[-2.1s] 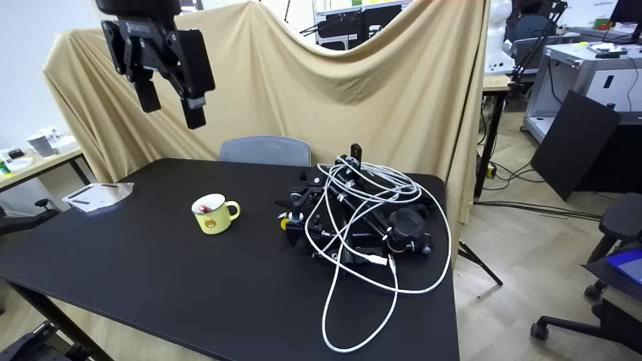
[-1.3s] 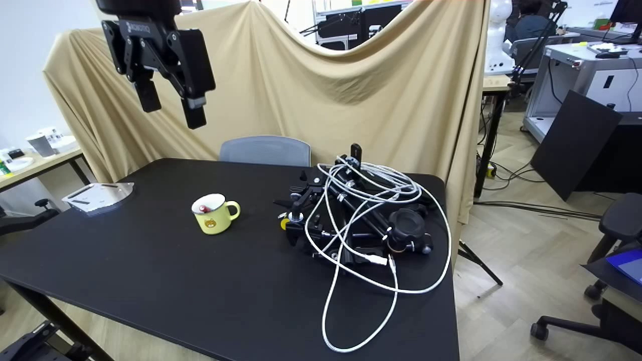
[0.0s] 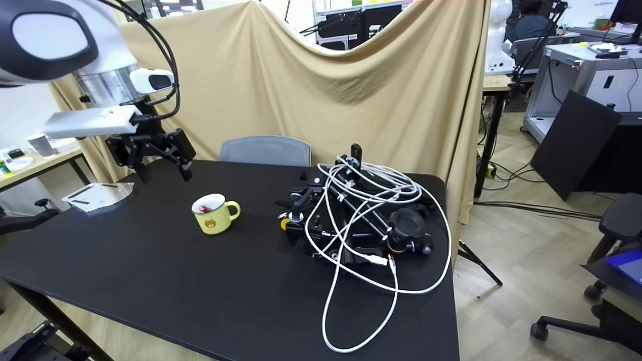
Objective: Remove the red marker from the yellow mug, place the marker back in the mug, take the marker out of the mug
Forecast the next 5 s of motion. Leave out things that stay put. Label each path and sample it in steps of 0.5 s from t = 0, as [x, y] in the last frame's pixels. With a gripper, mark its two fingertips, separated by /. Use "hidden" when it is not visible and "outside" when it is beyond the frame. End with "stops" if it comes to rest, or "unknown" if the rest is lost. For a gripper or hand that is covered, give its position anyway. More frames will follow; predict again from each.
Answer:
red marker: [210, 214] [210, 214] [210, 214] [210, 214] [210, 214] [210, 214] [209, 213] [206, 207] [196, 200] [176, 201] [156, 202]
gripper: [188, 178]/[150, 180] [189, 178]/[152, 181] [203, 175]/[168, 183] [206, 192]/[172, 201] [207, 202]/[173, 210] [217, 203]/[184, 210] [216, 207]/[199, 211] [207, 205]/[200, 207] [192, 184]/[185, 187] [165, 176]/[157, 178] [154, 196]/[146, 198]

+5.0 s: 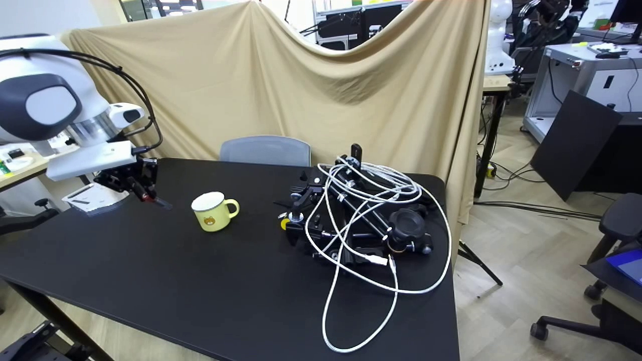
red marker: [156, 202] [164, 221] [167, 238] [169, 256] [171, 257] [171, 257] [171, 257] [172, 256] [172, 257] [172, 255] [175, 250]
gripper: [154, 196]/[146, 198] [162, 216]/[154, 218] [173, 225]/[155, 230] [179, 229]/[142, 237] [177, 238]/[138, 249] [181, 243]/[143, 255] [185, 242]/[147, 256] [186, 243]/[152, 258] [186, 252]/[159, 263] [181, 252]/[172, 256] [181, 250]/[173, 254]

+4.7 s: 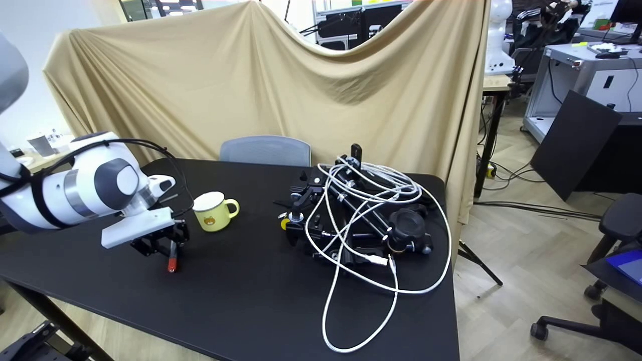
red marker: [174, 254] [176, 247] [175, 230] [168, 204] [169, 190] [183, 197] [196, 204] [203, 204] [207, 212] stops
gripper: [181, 252]/[172, 255] [183, 246]/[175, 249] [186, 229]/[177, 231] [174, 201]/[165, 203] [178, 193]/[169, 195] [192, 204]/[183, 205] [202, 211]/[194, 211] [207, 208]/[199, 209] [210, 198]/[187, 199] [196, 180]/[164, 185] [198, 185]/[167, 197]

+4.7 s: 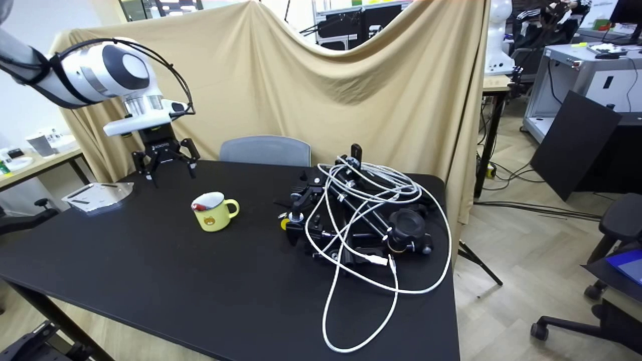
red marker: [207, 212] [207, 212] [207, 212] [207, 212] [208, 212] [205, 211] [189, 197] [188, 188] [200, 193] [215, 206] [229, 220]
gripper: [194, 178]/[161, 187] [201, 196]/[171, 207] [208, 200]/[179, 213] [205, 201]/[185, 211] [198, 205]/[192, 209] [193, 205]/[187, 208] [172, 193]/[166, 196] [168, 180]/[162, 184] [189, 182]/[183, 185] [207, 195]/[201, 197] [219, 218]/[213, 220]

